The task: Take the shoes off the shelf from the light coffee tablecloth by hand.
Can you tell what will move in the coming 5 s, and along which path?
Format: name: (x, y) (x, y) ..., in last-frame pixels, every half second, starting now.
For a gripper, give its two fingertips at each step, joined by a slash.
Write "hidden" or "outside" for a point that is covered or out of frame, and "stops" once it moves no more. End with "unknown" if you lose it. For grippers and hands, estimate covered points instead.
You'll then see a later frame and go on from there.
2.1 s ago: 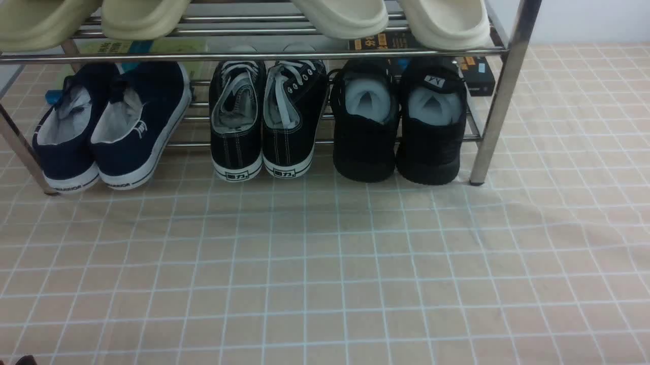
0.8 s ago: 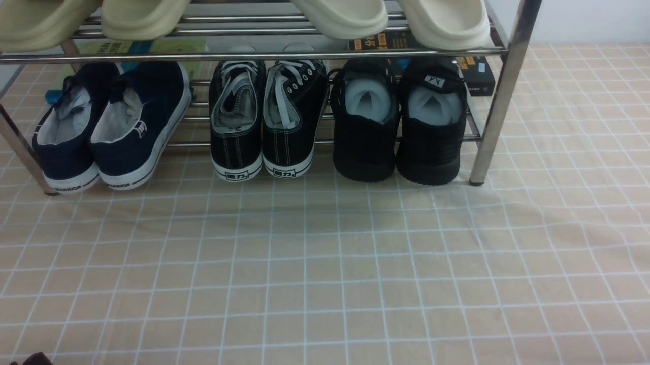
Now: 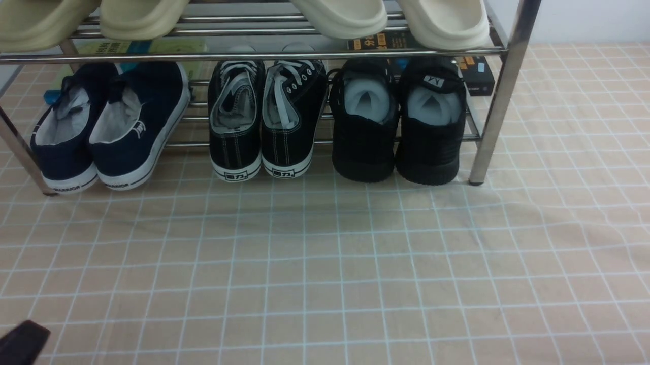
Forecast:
navy slip-on shoe: (75, 128) (75, 128) (75, 128) (75, 128) (75, 128) (60, 128) (24, 159) (15, 229) (44, 259) (61, 267) (62, 272)
robot's left gripper: (35, 343)/(36, 341) outside outside outside (16, 142)/(46, 128) (35, 149)/(38, 147) outside outside outside (10, 291)/(19, 287) outside

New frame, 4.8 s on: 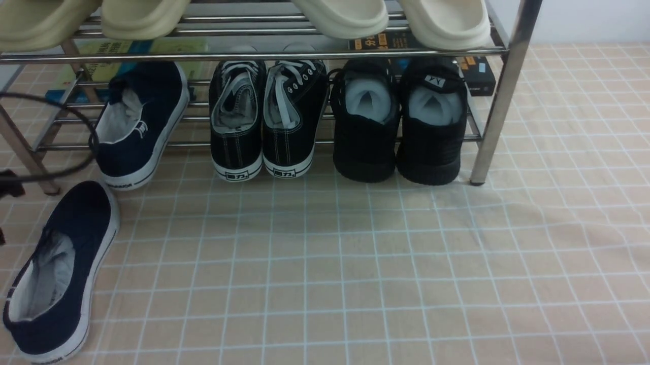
navy slip-on shoe: (140, 122) (140, 122) (140, 122) (140, 122) (119, 127) (106, 176) (137, 241) (142, 254) (144, 262) stops
robot's left gripper: outside outside/(14, 165) (59, 133)/(89, 124) (87, 131)/(115, 124) (98, 142)/(100, 141) (62, 189)/(65, 188) (100, 245)/(102, 244) (97, 262)/(111, 257) (30, 247)/(50, 243) (44, 314)/(44, 314) outside

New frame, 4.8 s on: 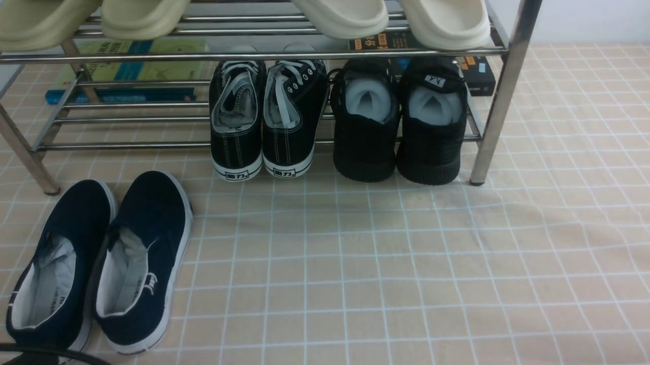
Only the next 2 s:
robot's left gripper: (44, 360)/(44, 360) outside outside stops

